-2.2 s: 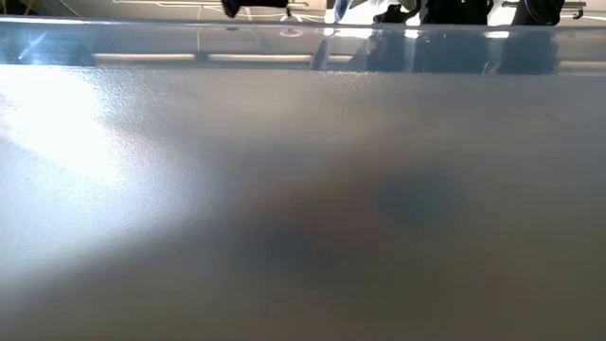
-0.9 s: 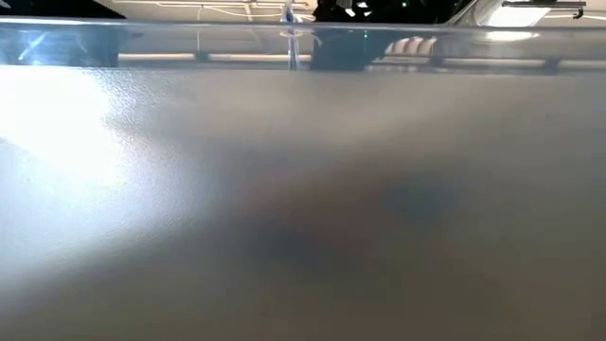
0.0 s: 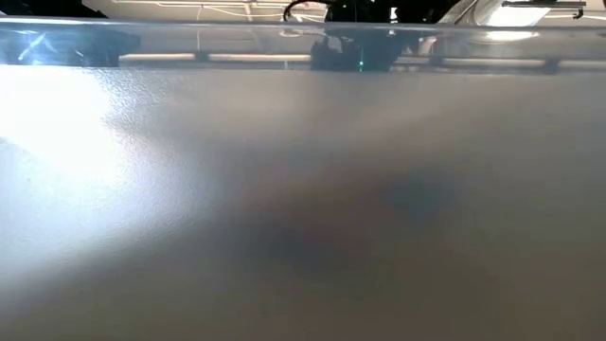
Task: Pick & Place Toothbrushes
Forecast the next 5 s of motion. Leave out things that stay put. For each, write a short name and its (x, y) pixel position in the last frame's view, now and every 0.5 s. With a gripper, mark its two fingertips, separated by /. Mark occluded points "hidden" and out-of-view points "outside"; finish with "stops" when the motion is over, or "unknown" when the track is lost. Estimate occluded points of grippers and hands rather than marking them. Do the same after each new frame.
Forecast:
left gripper: (138, 38)/(136, 47) (139, 40)/(137, 50) (140, 41)/(137, 52) (140, 42)/(137, 52) (140, 42)/(137, 52) (140, 42)/(137, 52) (140, 42)/(137, 52) (139, 43)/(136, 53) (138, 45)/(134, 55) (133, 4)/(129, 27) (145, 7)/(123, 32)
right gripper: (287, 130)/(298, 134) (286, 140)/(312, 144) (286, 150)/(327, 154) (287, 144)/(333, 149) (295, 116)/(340, 122) (300, 95)/(344, 101) (313, 89)/(355, 96) (350, 79)/(381, 92) (400, 64)/(417, 87) stops

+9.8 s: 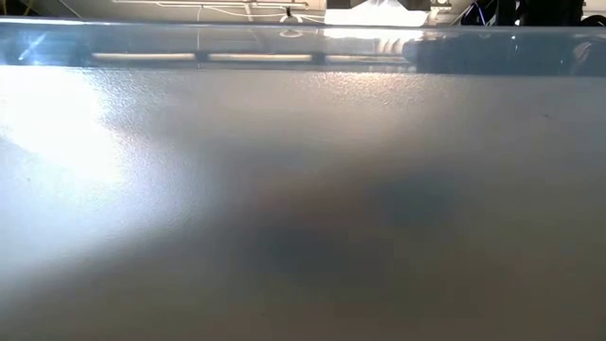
dark packaged toothbrush: hidden hidden hidden hidden (207, 42) (274, 27) (302, 28) (303, 28) (313, 30) stops
left gripper: outside outside outside outside (233, 30)/(211, 43) (286, 1)/(270, 1) (312, 2)/(297, 3) (313, 4)/(298, 5) (324, 9)/(310, 12) (327, 6)/(313, 9) (327, 6)/(313, 9)
right gripper: (401, 70)/(419, 89) (401, 70)/(419, 89) (404, 70)/(420, 89) (406, 68)/(422, 88) (412, 57)/(426, 84) (413, 37)/(427, 75) (396, 15)/(420, 64) (342, 27)/(347, 59) (312, 18)/(312, 61) (313, 23)/(316, 59) (313, 32)/(318, 52)

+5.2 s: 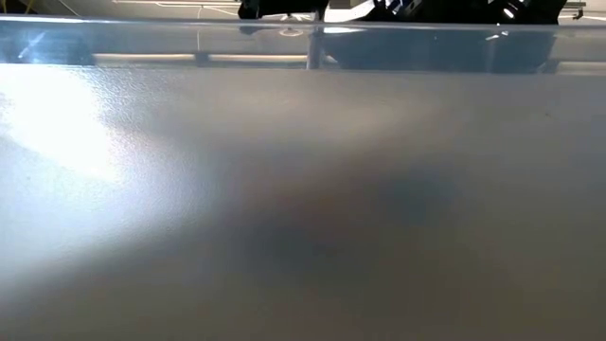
dark packaged toothbrush: (316, 31) (317, 31) (318, 32) (318, 34) (320, 39) (322, 47) (312, 56) (302, 64) hidden hidden hidden
left gripper: (327, 6)/(312, 9) (325, 1)/(312, 16) (301, 0)/(301, 16) (266, 0)/(279, 17) (216, 3)/(232, 23) (204, 11)/(220, 34) (206, 12)/(221, 34) (208, 12)/(223, 33) (209, 12)/(223, 33) (209, 12)/(223, 33) (216, 14)/(221, 33)
right gripper: (313, 36)/(318, 49) (313, 42)/(320, 46) (314, 44)/(321, 49) (315, 48)/(323, 54) (321, 59)/(330, 63) (327, 72)/(336, 74) (318, 80)/(328, 83) (309, 89)/(320, 92) (306, 86)/(328, 103) (308, 84)/(338, 113) (329, 76)/(357, 102)

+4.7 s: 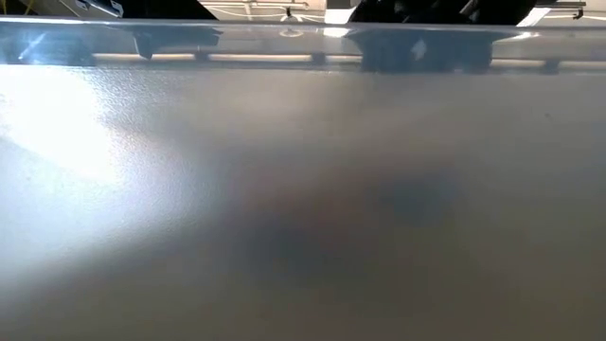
left gripper: (209, 12)/(223, 33) (221, 15)/(220, 32) (219, 12)/(219, 32) (220, 12)/(219, 33) (201, 16)/(205, 33) outside outside outside outside outside outside
right gripper: (314, 85)/(345, 114) (338, 69)/(365, 95) (360, 49)/(388, 74) (406, 21)/(426, 64) (413, 23)/(440, 66) (413, 27)/(444, 69) stops

